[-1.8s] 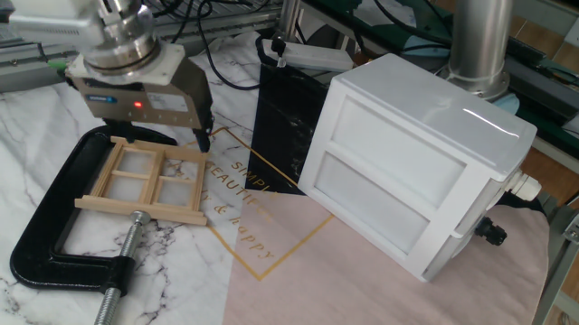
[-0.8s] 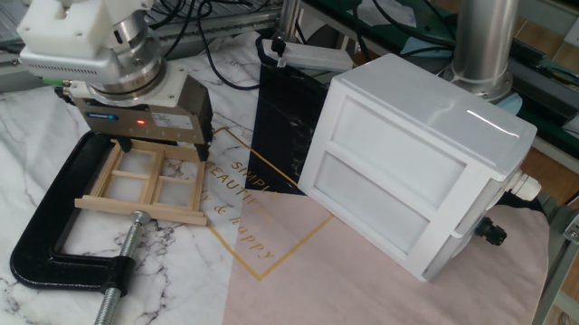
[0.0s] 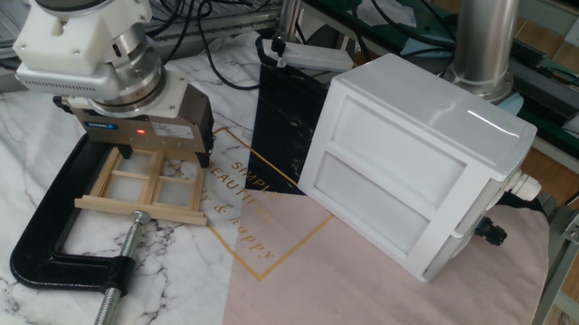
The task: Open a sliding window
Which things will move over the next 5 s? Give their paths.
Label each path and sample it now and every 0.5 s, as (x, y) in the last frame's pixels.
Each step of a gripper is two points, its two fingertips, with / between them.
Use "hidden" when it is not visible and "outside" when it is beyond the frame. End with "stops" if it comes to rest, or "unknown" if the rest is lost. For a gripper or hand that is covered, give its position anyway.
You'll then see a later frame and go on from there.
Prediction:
robot gripper: (127, 159)/(204, 168) (125, 161)/(203, 169) (125, 163)/(203, 171) (126, 165)/(204, 172) (129, 167)/(206, 173) (130, 168)/(207, 173) (131, 169)/(206, 174) (132, 170)/(204, 174) (138, 173)/(190, 176) (140, 174)/(180, 177) (134, 174)/(178, 177)

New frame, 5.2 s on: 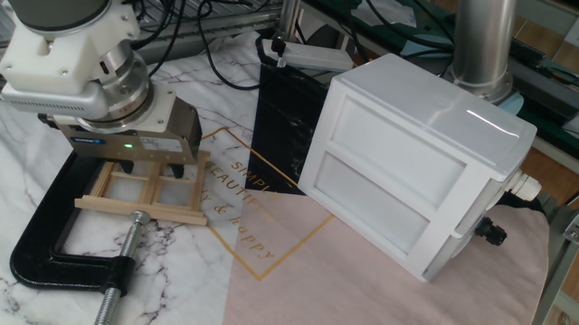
robot gripper: (128, 173)/(178, 177) (126, 172)/(188, 176) (128, 167)/(193, 171) (128, 169)/(193, 173) stops

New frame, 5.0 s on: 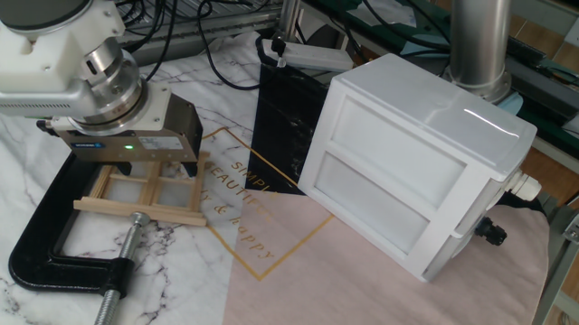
small wooden sliding window: (147, 183) (144, 188) (144, 191) (144, 192) (143, 193) (141, 196) (140, 198) stops
black C-clamp: (77, 227) (72, 234) (71, 237) (71, 238) (70, 239) (69, 243) (68, 245) stops
robot gripper: (126, 175)/(192, 176) (122, 180)/(189, 181) (122, 184)/(190, 184) (123, 186)/(192, 186) (121, 193)/(190, 194) (118, 200)/(188, 200) (114, 212)/(187, 213) (120, 210)/(193, 213) (138, 190)/(208, 198) (117, 182)/(181, 213) (127, 178)/(170, 227)

